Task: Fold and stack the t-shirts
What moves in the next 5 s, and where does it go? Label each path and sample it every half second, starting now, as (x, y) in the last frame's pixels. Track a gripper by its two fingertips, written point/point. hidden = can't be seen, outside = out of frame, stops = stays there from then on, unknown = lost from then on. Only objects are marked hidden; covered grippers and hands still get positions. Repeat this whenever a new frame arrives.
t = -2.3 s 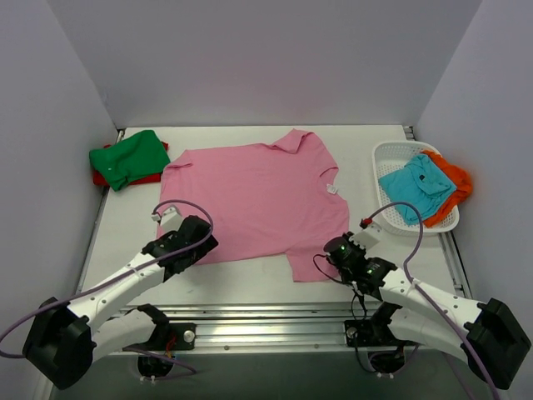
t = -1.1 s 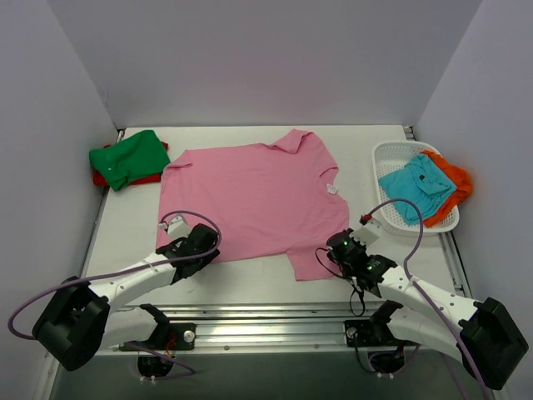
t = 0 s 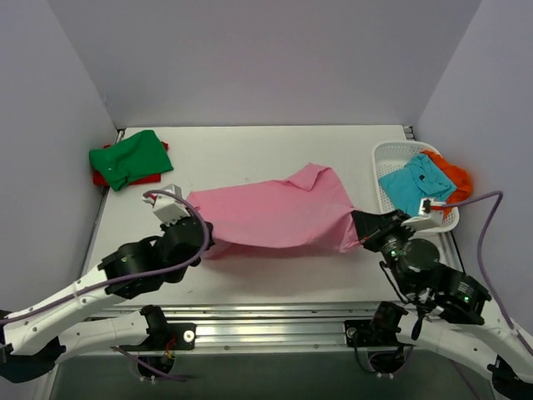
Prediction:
pink t-shirt: (278, 213) (287, 228) (282, 232) (252, 223) (251, 216) (250, 209) stops
left gripper: (208, 227)/(212, 230) (155, 183)/(158, 186) (157, 159)/(160, 163) (200, 155)/(204, 159) (183, 133)/(195, 143) (167, 111)/(187, 128) (178, 117)/(200, 137) (195, 132)/(215, 152) (200, 139)/(218, 158) (203, 146)/(218, 161) (205, 149)/(217, 160)
right gripper: (351, 212)/(354, 215) (413, 165)/(417, 167) (392, 129)/(396, 131) (326, 144)/(330, 148) (323, 121)/(340, 134) (319, 99)/(350, 121) (315, 108)/(350, 132) (312, 127)/(346, 149) (314, 130)/(347, 153) stops

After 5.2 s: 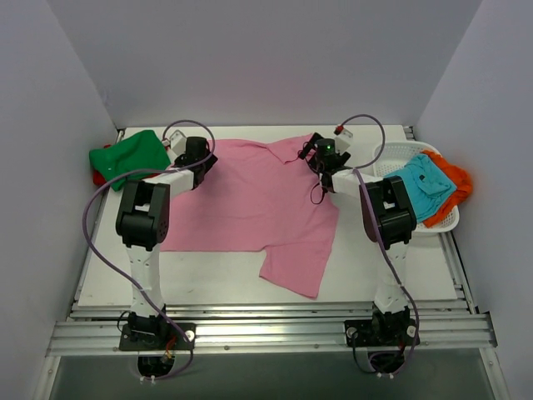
left gripper: (206, 150)/(217, 160) (207, 160)/(212, 164) (205, 160)/(209, 163) (178, 119)/(183, 122) (163, 122)/(173, 128) (166, 120)/(187, 138) (184, 133)/(201, 151) (196, 128)/(211, 146) stops
right gripper: (316, 134)/(349, 155) (319, 134)/(351, 156) (322, 135)/(355, 157) (322, 138)/(355, 160) (321, 138)/(355, 160) (308, 123)/(341, 145) (294, 123)/(327, 144) (294, 126)/(327, 147) (291, 124)/(323, 144) (288, 136)/(300, 144) (286, 135)/(291, 138)

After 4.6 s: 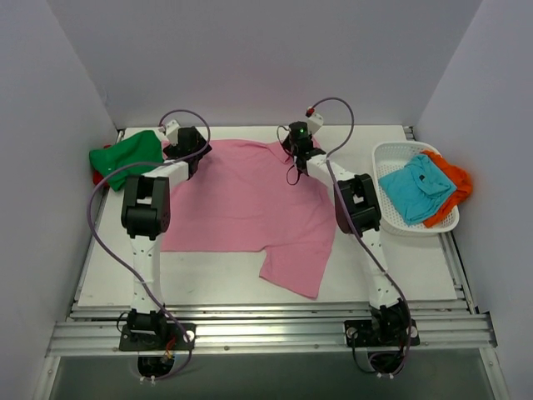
left gripper: (196, 130)/(211, 149) (196, 130)/(211, 150) (196, 130)/(211, 150) (196, 130)/(212, 150) (197, 131)/(212, 151) (197, 130)/(212, 150) (197, 131)/(212, 151) (197, 131)/(212, 151) (197, 131)/(212, 151) (197, 130)/(212, 151) (197, 149)/(212, 168)
right gripper: (287, 141)/(292, 144) (286, 133)/(291, 135) (292, 118)/(298, 119) (286, 110)/(299, 116) (302, 106)/(318, 114) (296, 114)/(320, 129) (301, 115)/(327, 138) (289, 118)/(313, 136) (270, 118)/(288, 122) (267, 107)/(294, 121) (287, 133)/(319, 142)

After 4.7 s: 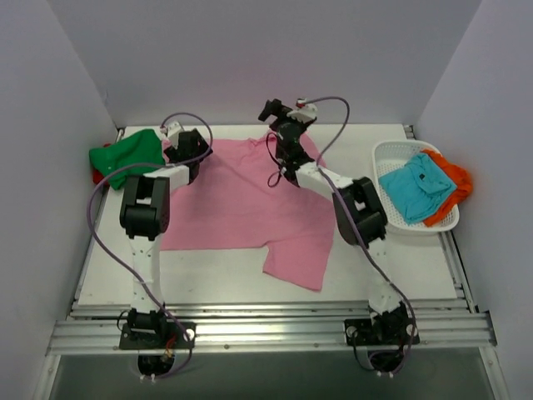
pink t-shirt: (248, 200) (248, 200) (248, 200) (248, 200) (249, 200) (254, 203) (265, 217) (271, 228) stops
left gripper: (197, 131)/(212, 152) (197, 165)/(212, 182) (199, 195)/(213, 209) (202, 203)/(216, 216) (207, 212)/(215, 219) (213, 219)/(217, 222) (219, 239)/(223, 242) (216, 231)/(229, 248) (209, 216)/(228, 242) (205, 214)/(224, 241) (201, 212)/(221, 239)
right gripper: (272, 101)/(307, 119) (302, 163)/(331, 164) (326, 215)/(348, 202) (321, 219)/(339, 206) (317, 224)/(327, 217) (324, 234)/(328, 233) (341, 250)/(345, 248) (341, 237)/(357, 224) (326, 205)/(349, 187) (308, 174)/(328, 164) (293, 147)/(308, 143)

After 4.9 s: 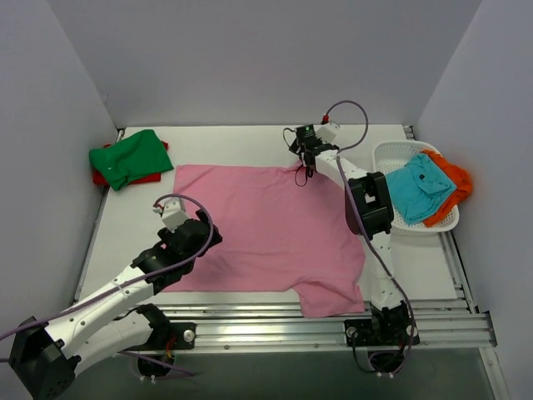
pink t-shirt: (271, 231) (270, 230) (269, 229) (269, 228) (269, 227) (269, 227) (269, 227) (269, 227) (269, 211) (268, 199) (268, 198)
left gripper: (201, 212)/(221, 239) (202, 212)/(221, 240) (205, 212)/(223, 240) (205, 211)/(223, 239) (204, 212)/(223, 240) (202, 200)/(219, 223) (198, 177)/(213, 191) (191, 164)/(203, 175) (191, 151)/(199, 158) (186, 137)/(196, 146) (177, 140)/(199, 158)
right gripper: (293, 147)/(309, 143) (287, 145)/(304, 143) (286, 128)/(312, 141) (290, 115)/(319, 133) (306, 141)/(341, 165) (317, 162)/(356, 181) (320, 168)/(355, 174) (312, 167)/(326, 167) (311, 149)/(322, 151) (312, 138)/(324, 133) (312, 155)/(333, 137)

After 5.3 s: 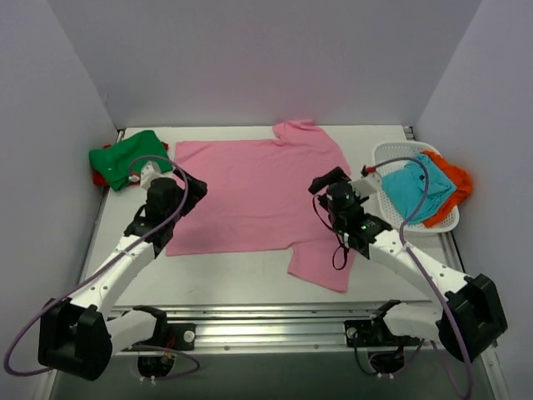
left gripper: (177, 169)/(206, 187) (178, 227)/(205, 244) (182, 232)/(207, 249) (186, 228)/(210, 249) (189, 224)/(212, 248) (190, 220)/(212, 245) (189, 217)/(211, 242) (188, 216)/(211, 242) (189, 216)/(212, 242) (189, 220)/(210, 244) (191, 232)/(206, 250)
right gripper: (311, 189)/(339, 168) (324, 254)/(348, 234) (303, 271)/(316, 265) (296, 272)/(305, 268) (297, 263)/(304, 262) (292, 250)/(299, 248) (287, 241)/(299, 237) (283, 238)/(307, 227) (285, 248)/(302, 242) (285, 246)/(298, 244) (285, 244)/(296, 243)

